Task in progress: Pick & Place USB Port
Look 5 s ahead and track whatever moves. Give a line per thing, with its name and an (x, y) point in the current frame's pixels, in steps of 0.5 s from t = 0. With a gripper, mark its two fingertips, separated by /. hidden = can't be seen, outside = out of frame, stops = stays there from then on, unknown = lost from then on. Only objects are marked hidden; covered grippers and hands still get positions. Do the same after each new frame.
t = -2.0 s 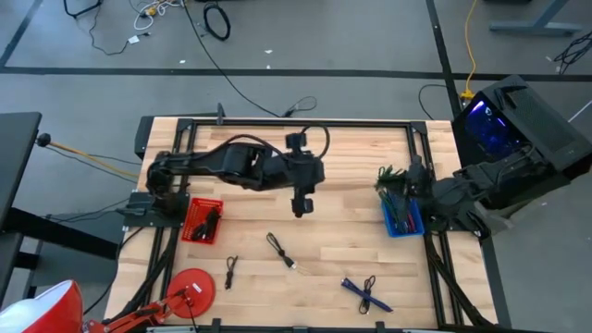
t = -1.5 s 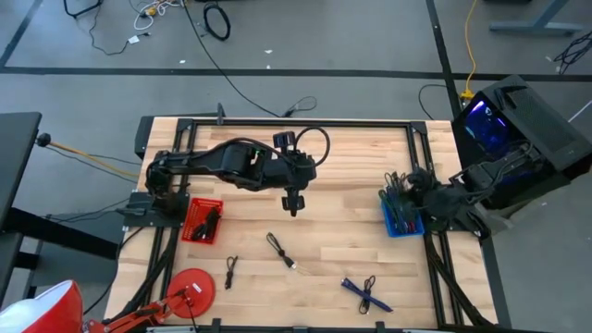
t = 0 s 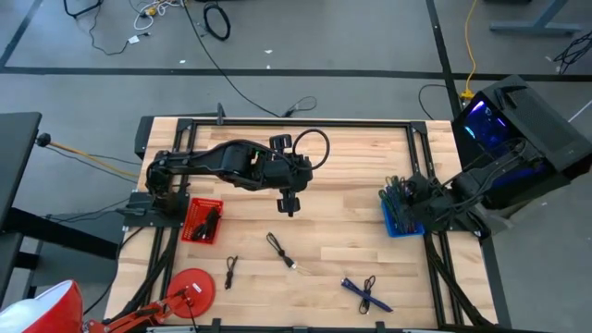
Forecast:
green cable bundle: (397, 194) (396, 202) (396, 204) (396, 204) (396, 205) (397, 206) (397, 205) (397, 204) (396, 205) (395, 210) (394, 211)
robot's right gripper: (400, 201)/(401, 201) (402, 207)/(402, 206) (400, 210)/(401, 209) (398, 208)/(398, 208) (400, 207)/(400, 207) (398, 213)/(398, 213) (396, 209)/(396, 209) (395, 206)/(395, 206) (396, 209)/(397, 208) (401, 222)/(401, 222) (400, 224)/(400, 223)

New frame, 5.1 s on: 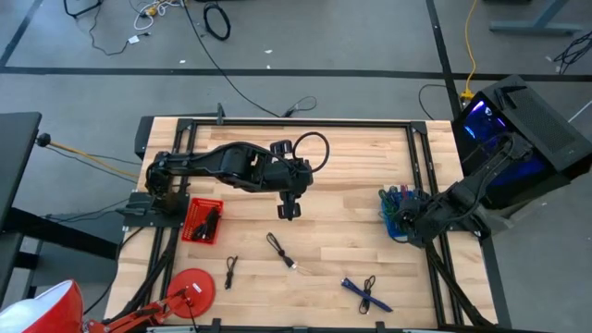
dark blue cable bundle: (366, 295) (366, 295) (366, 295) (366, 295) (366, 295) (366, 295) (366, 295) (363, 294) (364, 291) (368, 277) (383, 233)
robot's right gripper: (399, 223)/(400, 222) (397, 219)/(397, 217) (395, 218)/(396, 215) (389, 216)/(390, 214) (369, 256)/(368, 249) (376, 296)/(374, 288) (383, 312)/(382, 305) (377, 311)/(376, 303) (375, 299)/(375, 296) (377, 290)/(377, 290) (389, 242)/(389, 242)

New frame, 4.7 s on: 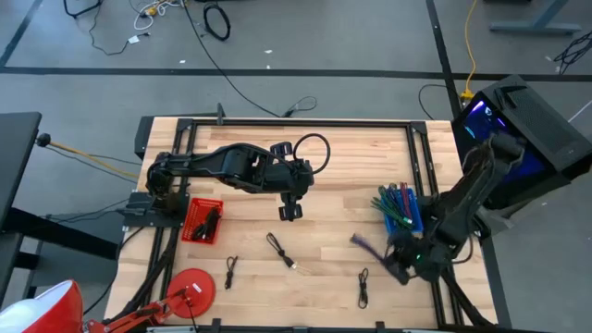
dark blue cable bundle: (375, 254) (388, 218) (388, 211) (391, 208) (392, 202) (390, 201) (390, 204) (390, 207) stops
robot's left gripper: (303, 176)/(305, 186) (302, 177)/(304, 187) (301, 180)/(303, 190) (301, 180)/(302, 190) (301, 188)/(301, 198) (301, 190)/(301, 200) (298, 190)/(299, 200) stops
robot's right gripper: (383, 266)/(383, 266) (393, 232)/(393, 232) (390, 226)/(390, 226) (395, 224)/(395, 224) (399, 214)/(399, 214) (396, 209)/(396, 209) (399, 208)/(399, 208) (400, 212)/(400, 212) stops

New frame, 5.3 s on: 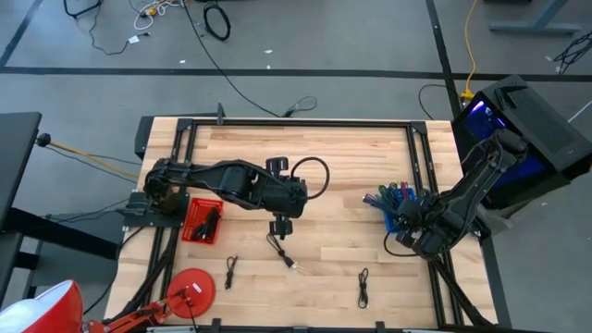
robot's right gripper: (397, 215)/(399, 212) (391, 209)/(394, 205) (371, 215)/(374, 209) (357, 223)/(359, 217) (343, 209)/(346, 203) (339, 206)/(342, 201) (348, 201)/(351, 196) (364, 188)/(369, 184) (349, 194)/(353, 189) (348, 249)/(347, 243) (363, 297)/(361, 291)

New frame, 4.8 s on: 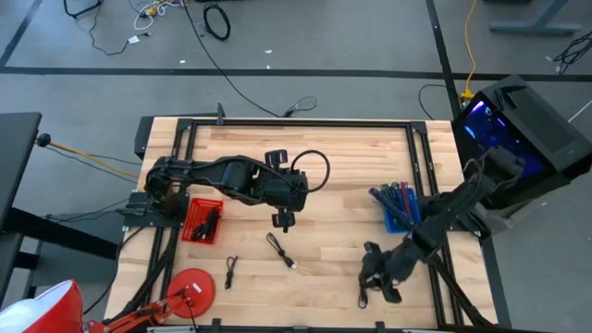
black USB cable: (364, 289) (364, 289) (364, 289) (355, 279) (346, 269) (340, 250) (345, 208) (346, 199) (339, 195) (325, 195) (316, 193)
robot's left gripper: (296, 182)/(297, 191) (295, 181)/(296, 191) (295, 181)/(296, 191) (295, 181)/(297, 191) (295, 181)/(297, 191) (295, 183)/(296, 192) (293, 175)/(294, 185) (292, 167)/(292, 175) (312, 181)/(311, 190) (316, 184)/(315, 193) (316, 185)/(315, 192)
robot's right gripper: (361, 287)/(359, 281) (369, 298)/(366, 290) (369, 301)/(364, 290) (364, 302)/(359, 293) (354, 292)/(354, 292) (341, 247)/(341, 247) (345, 203)/(345, 203) (347, 195)/(347, 195) (342, 187)/(342, 187) (322, 191)/(322, 191) (312, 191)/(312, 191)

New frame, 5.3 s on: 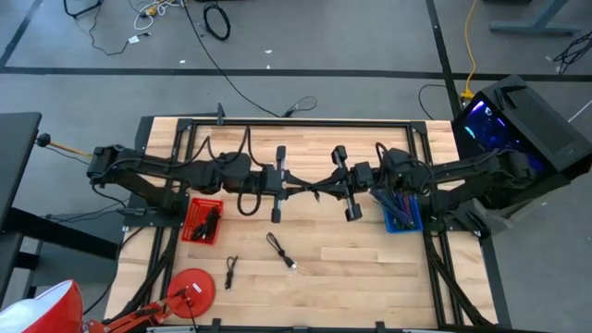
black USB cable: (314, 191) (283, 180) (241, 186) (216, 202) (209, 215) (206, 216) (204, 217) hidden (203, 218) stops
robot's left gripper: (315, 184)/(315, 184) (292, 173)/(292, 173) (231, 184)/(231, 184) (203, 210)/(203, 210) (197, 221)/(198, 221) (194, 217)/(198, 218) (191, 215)/(200, 217) (209, 226)/(216, 229) (225, 265)/(231, 268) (228, 277)/(235, 280) (228, 274)/(233, 276)
robot's right gripper: (312, 190)/(312, 190) (323, 189)/(321, 181) (338, 175)/(338, 167) stops

